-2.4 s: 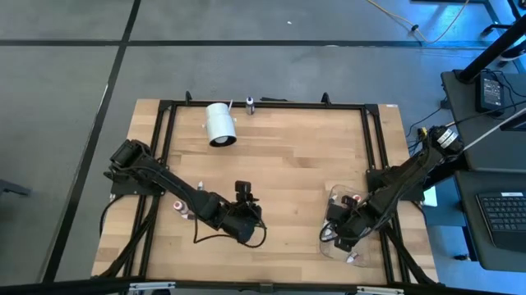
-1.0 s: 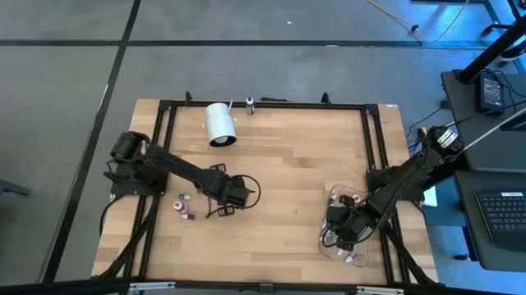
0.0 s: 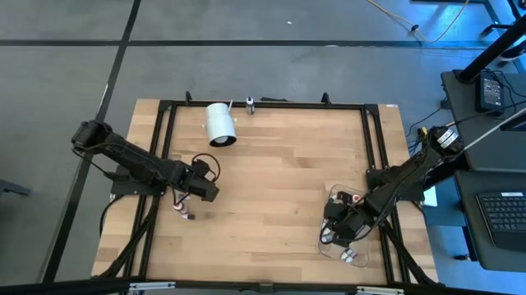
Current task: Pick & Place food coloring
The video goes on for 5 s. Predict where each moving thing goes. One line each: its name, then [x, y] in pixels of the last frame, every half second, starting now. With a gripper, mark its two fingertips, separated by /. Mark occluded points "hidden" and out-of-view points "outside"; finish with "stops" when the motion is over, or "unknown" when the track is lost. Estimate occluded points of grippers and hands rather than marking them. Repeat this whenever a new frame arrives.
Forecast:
small white-capped food coloring bottle: hidden hidden hidden hidden hidden [256, 197] [265, 208] [274, 219] [282, 229] stops
robot's left gripper: [202, 182]/[208, 187] [200, 184]/[207, 189] [198, 188]/[205, 192] [200, 189]/[204, 193] [212, 190]/[215, 193] [256, 197]/[257, 200] [276, 217]/[276, 221] [284, 230]/[283, 234] stops
robot's right gripper: [328, 225]/[329, 219] [328, 225]/[329, 219] [328, 226]/[329, 219] [328, 226]/[329, 219] [325, 230]/[326, 223] [302, 235]/[299, 227] [290, 222]/[287, 206] [289, 236]/[282, 217] [287, 233]/[282, 221] [286, 230]/[284, 225] [286, 230]/[284, 226]

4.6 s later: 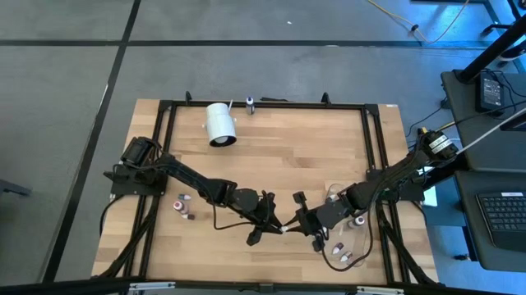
small white-capped food coloring bottle: [282, 229] [282, 229] [285, 227] [305, 218] [322, 236] [326, 236] [326, 238] stops
robot's left gripper: [284, 229]/[283, 233] [284, 228]/[283, 233] [282, 220]/[280, 231] [276, 214]/[276, 224] [276, 214]/[275, 224] [276, 212]/[276, 222] [277, 211]/[276, 221] [262, 226]/[260, 236] [226, 211]/[228, 223] [203, 215]/[204, 228] [191, 212]/[193, 225]
robot's right gripper: [286, 229]/[284, 226] [286, 230]/[284, 226] [289, 228]/[288, 224] [305, 221]/[304, 217] [331, 227]/[331, 223] [331, 223]/[331, 219] [329, 226]/[329, 220] [329, 226]/[329, 219] [325, 221]/[325, 214] stops

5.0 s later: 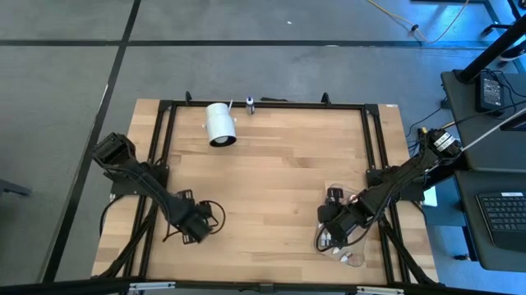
small dark food coloring bottle: hidden hidden hidden hidden hidden hidden [261, 234] [276, 238] [284, 240] [285, 226] [285, 218]
robot's left gripper: [191, 212]/[193, 225] [193, 215]/[195, 227] [192, 215]/[193, 226] [192, 217]/[191, 224] [194, 221]/[194, 225] [220, 223]/[221, 227] [264, 232]/[263, 236] [279, 242]/[278, 246] [288, 239]/[287, 243] [286, 234]/[285, 238] [291, 205]/[290, 210]
robot's right gripper: [323, 221]/[323, 214] [323, 221]/[323, 214] [323, 221]/[323, 214] [323, 221]/[323, 214] [323, 221]/[323, 214] [315, 228]/[314, 221] [299, 240]/[294, 229] [292, 241]/[284, 225] [292, 248]/[283, 236] [293, 239]/[287, 227] [291, 217]/[290, 204]

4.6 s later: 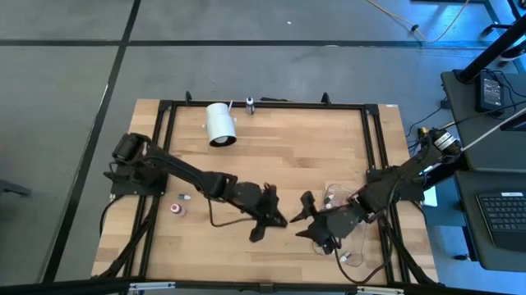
small dark food coloring bottle: [284, 223] [285, 217] [286, 210] [286, 210] [287, 210] [302, 212] [321, 223] [321, 230] stops
robot's left gripper: [286, 224]/[286, 229] [290, 204]/[290, 209] [290, 208]/[289, 213] [290, 208]/[289, 213] [290, 208]/[288, 215] [280, 208]/[277, 219] [266, 210]/[264, 220] [238, 202]/[239, 212] [210, 200]/[214, 208] [194, 197]/[199, 205] [177, 200]/[185, 206]
robot's right gripper: [296, 235]/[290, 223] [289, 216]/[289, 202] [284, 218]/[284, 204] [282, 216]/[281, 206] [283, 214]/[283, 209] [301, 216]/[301, 211] [330, 231]/[330, 227] stops

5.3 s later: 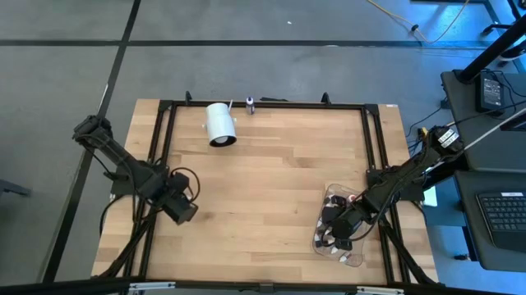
pink-capped food coloring bottle: hidden hidden hidden [187, 228] hidden hidden hidden hidden hidden hidden [273, 218]
robot's left gripper: [174, 202]/[182, 207] [174, 207]/[182, 212] [171, 203]/[179, 209] [183, 212]/[182, 222] [182, 215]/[178, 223] [186, 215]/[183, 224] [192, 218]/[190, 227] [212, 219]/[214, 227] [267, 219]/[267, 227] [272, 215]/[271, 224] [274, 217]/[273, 226]
robot's right gripper: [328, 235]/[327, 225] [328, 235]/[327, 225] [328, 235]/[327, 225] [328, 235]/[327, 225] [328, 235]/[327, 225] [327, 234]/[326, 225] [329, 236]/[328, 227] [322, 242]/[318, 232] [306, 246]/[300, 235] [291, 234]/[284, 214] [281, 231]/[274, 211]

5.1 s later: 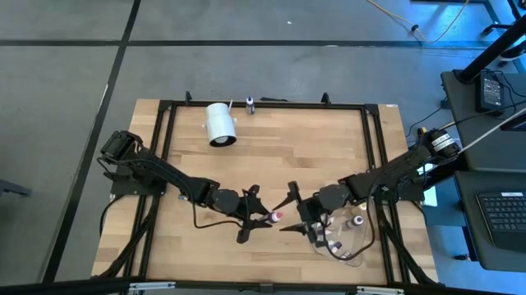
pink-capped food coloring bottle: [273, 218] [273, 219] [273, 219] [276, 218] [294, 215] [327, 209] [343, 207] [344, 208] [344, 211] stops
robot's right gripper: [279, 230]/[273, 211] [278, 226]/[273, 213] [276, 222]/[273, 215] [276, 223]/[273, 215] [300, 219]/[297, 211] [335, 210]/[335, 203] [342, 212]/[343, 204] [342, 211]/[343, 204] [343, 214]/[343, 206] stops

